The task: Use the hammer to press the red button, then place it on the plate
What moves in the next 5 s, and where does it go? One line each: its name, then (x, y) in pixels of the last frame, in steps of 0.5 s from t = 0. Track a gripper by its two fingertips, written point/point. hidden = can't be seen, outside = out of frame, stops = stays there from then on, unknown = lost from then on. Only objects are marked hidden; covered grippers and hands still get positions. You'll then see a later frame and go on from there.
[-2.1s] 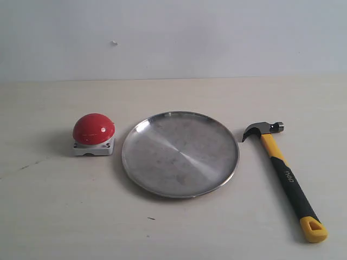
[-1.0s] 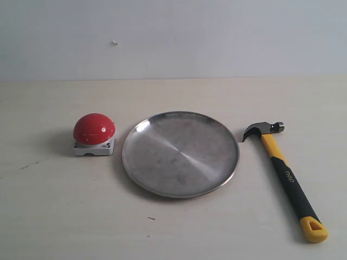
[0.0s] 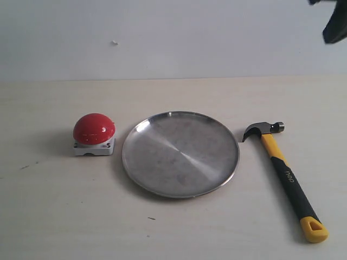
yellow and black claw hammer: (287, 177) (287, 177) (287, 177) (287, 177) (284, 178) (274, 150) (260, 102) (244, 105) (207, 94) stops
robot's right gripper: (323, 42)/(323, 42) (271, 145)/(276, 144) (257, 141)/(286, 135) (248, 146)/(277, 141) (248, 148)/(272, 145) (253, 143)/(266, 142) (255, 49)/(270, 50) (249, 59)/(262, 63) (215, 41)/(225, 48) stops

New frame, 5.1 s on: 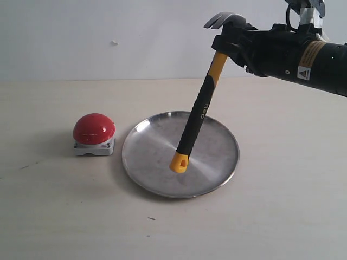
yellow and black claw hammer: (206, 94) (206, 94) (206, 94) (206, 94) (205, 93) (206, 92) (208, 92) (161, 81) (92, 64) (48, 119) (46, 124)
robot's left gripper: outside (141, 97)/(145, 99) (165, 96)/(197, 118) (188, 113)/(216, 137) (197, 116)/(221, 133) (204, 120)/(215, 126) (205, 119)/(216, 124) (163, 97)/(173, 98) (91, 83)/(103, 85) (48, 135)/(61, 138) (43, 145)/(56, 148)
robot's right gripper: (213, 40)/(224, 47) (213, 40)/(224, 47) (214, 40)/(224, 46) (213, 40)/(224, 47) (213, 40)/(224, 47) (214, 39)/(224, 46) (210, 36)/(227, 46) (206, 28)/(227, 40) (210, 35)/(233, 44) (234, 76)/(235, 76) (263, 103)/(263, 103)

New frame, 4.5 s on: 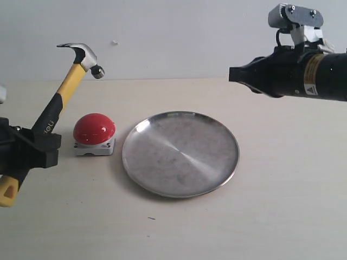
yellow and black claw hammer: (48, 119) (46, 124) (44, 129) (41, 133) (39, 136) (22, 103) (18, 78) (53, 127) (74, 89) (102, 74) (150, 94)
robot's left gripper: (48, 135)/(61, 138) (43, 145)/(56, 148) (39, 149)/(52, 152) (39, 149)/(52, 152) (38, 150)/(51, 153) (30, 143)/(43, 146) outside (62, 184)/(73, 186) (86, 106)/(96, 110) (103, 92)/(110, 88) (156, 115)/(162, 110)
robot's right gripper: (234, 76)/(235, 76) (263, 103)/(263, 103) (311, 118)/(311, 117) (346, 82)/(346, 82) outside outside stops

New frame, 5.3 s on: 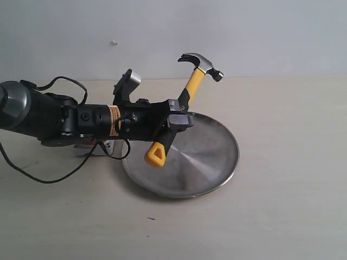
yellow and black claw hammer: (181, 106) (175, 131) (174, 132) (172, 134) (172, 135) (173, 136) (173, 137) (173, 141) (177, 146) stops
robot's left gripper: (188, 124)/(195, 119) (181, 146)/(189, 141) (180, 147)/(188, 143) (178, 149)/(186, 145) (178, 152)/(186, 148) (177, 153)/(186, 150) (175, 154)/(186, 150) (174, 154)/(186, 150) (173, 155)/(188, 150) stops

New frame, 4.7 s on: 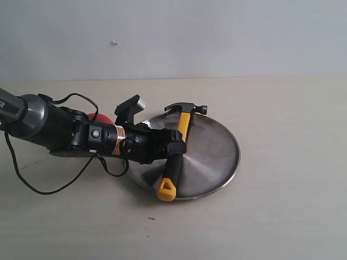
robot's left gripper: (173, 154)/(189, 149) (174, 154)/(189, 148) (177, 134)/(192, 129) (172, 127)/(172, 127) (121, 128)/(122, 128) (82, 131)/(83, 131) (15, 126)/(16, 126) outside outside outside outside

